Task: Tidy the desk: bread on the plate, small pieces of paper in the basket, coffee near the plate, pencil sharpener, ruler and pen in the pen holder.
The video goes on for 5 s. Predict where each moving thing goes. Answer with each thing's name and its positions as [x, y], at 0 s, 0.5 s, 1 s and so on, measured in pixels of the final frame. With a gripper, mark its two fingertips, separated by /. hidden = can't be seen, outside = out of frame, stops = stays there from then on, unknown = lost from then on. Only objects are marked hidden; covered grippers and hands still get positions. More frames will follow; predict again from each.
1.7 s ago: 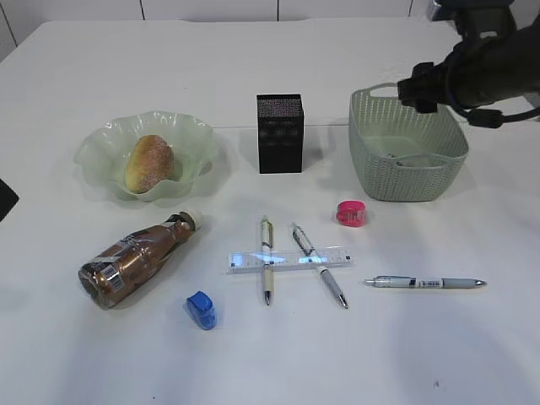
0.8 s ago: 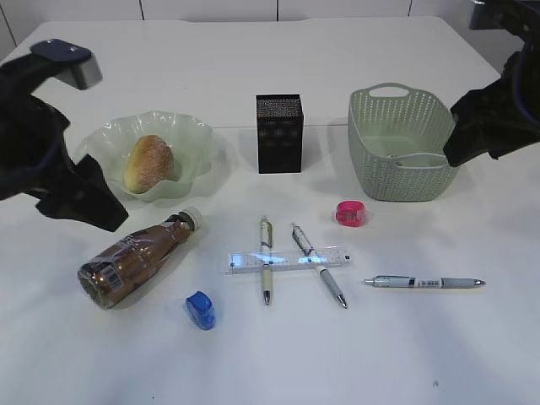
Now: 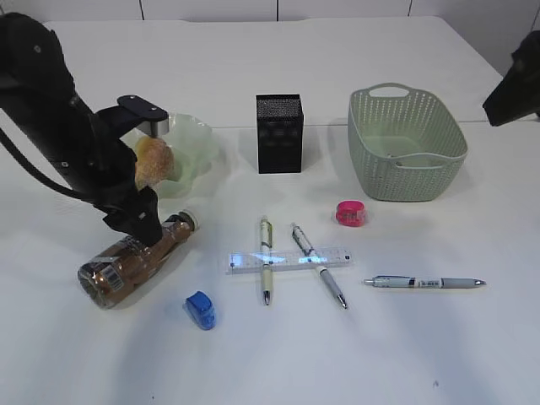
brown coffee bottle: [138, 259] [138, 259] [138, 259] [138, 259] [138, 259] [138, 259] [138, 259] [138, 259] [143, 259] [132, 220] [102, 145]
robot's left gripper: [132, 215]/[156, 234] [150, 217]/[176, 237] [155, 221]/[181, 240] [156, 210]/[184, 228] [156, 218]/[184, 235] [152, 222]/[181, 239] [155, 227]/[184, 244] [159, 236]/[179, 248] [162, 238]/[177, 246] [173, 208]/[189, 214] [152, 127]/[170, 133]

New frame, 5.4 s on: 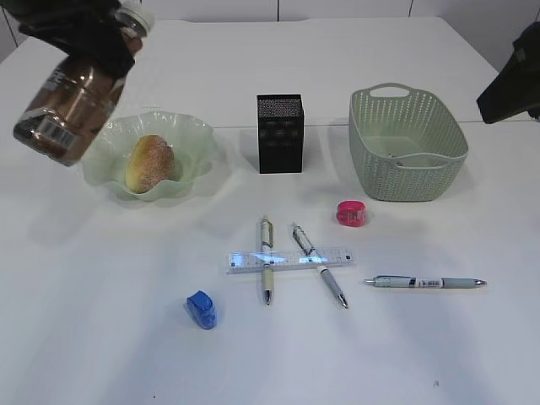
brown coffee bottle: [81, 90] [62, 116] [66, 160] [42, 153] [67, 171] [84, 177] [92, 194] [96, 205] [97, 207] [95, 203] [95, 201]
robot's left gripper: [94, 54]/[115, 58] [66, 79]/[89, 82] [59, 129]/[82, 129] [22, 121]/[47, 120] [54, 140]/[77, 139] [68, 148]/[90, 149] [78, 162]/[99, 163] [84, 181]/[105, 182] [84, 181]/[105, 182] [81, 174]/[102, 175] [82, 174]/[103, 175]

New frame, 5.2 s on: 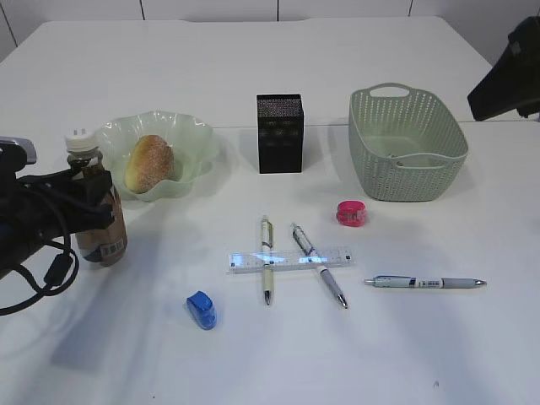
robot's left gripper: [82, 174]/[103, 175] [82, 174]/[104, 175] [80, 174]/[106, 175] [76, 169]/[110, 171] [70, 167]/[115, 170] [51, 127]/[101, 129] [20, 57]/[73, 58] outside/[26, 49] outside outside outside
robot's right gripper: [478, 113]/[517, 111] [478, 113]/[517, 111] [478, 113]/[517, 111] [478, 113]/[517, 111] [478, 113]/[517, 111] [475, 112]/[514, 111] [472, 111]/[511, 110] [472, 111]/[510, 110] [474, 118]/[511, 114] [478, 132]/[510, 118] [454, 179]/[474, 158]

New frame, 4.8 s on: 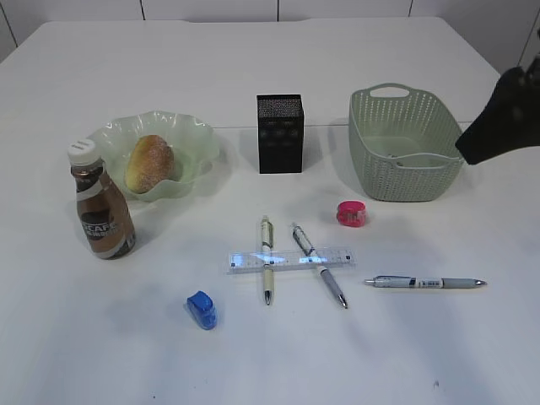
robot's right gripper: [469, 155]/[496, 139] [431, 187]/[446, 162] [405, 191]/[416, 161] [374, 204]/[379, 174] [364, 212]/[369, 183] [358, 222]/[364, 194] [353, 213]/[360, 185] [350, 219]/[357, 191] [345, 216]/[352, 188] [350, 224]/[355, 198] [353, 229]/[358, 204]

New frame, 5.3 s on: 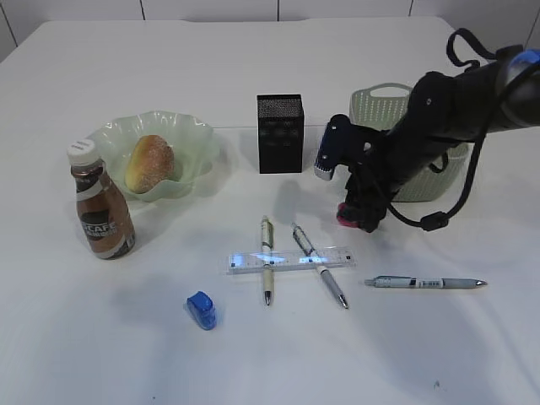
pink pencil sharpener: [351, 213] [352, 211] [330, 184] [297, 88] [291, 77] [280, 88] hidden hidden hidden hidden hidden
robot's right gripper: [348, 219]/[353, 194] [348, 221]/[351, 205] [331, 198]/[334, 189] [290, 81]/[299, 77] [287, 71]/[296, 68] [271, 87]/[280, 85] [269, 82]/[279, 80] [267, 102]/[280, 98] [252, 91]/[276, 85] [202, 108]/[214, 98] [278, 183]/[293, 171]

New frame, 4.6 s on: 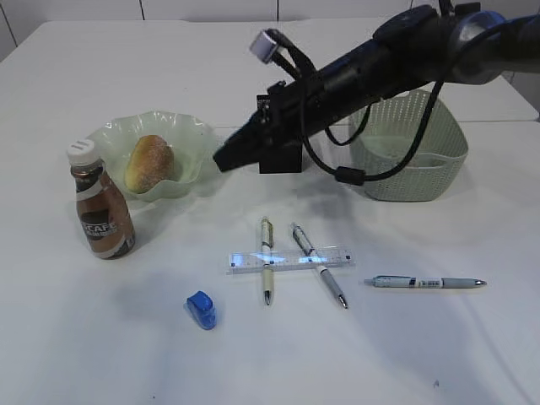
robot's left gripper: outside outside outside outside outside outside outside [35, 286]/[60, 324] [108, 251]/[142, 285] [136, 283]/[170, 321] [160, 283]/[196, 320]
robot's right gripper: [220, 156]/[229, 145] [290, 167]/[311, 159] [329, 69]/[358, 68] [411, 116]/[444, 110] [501, 153]/[538, 141] [533, 163]/outside outside outside outside outside outside

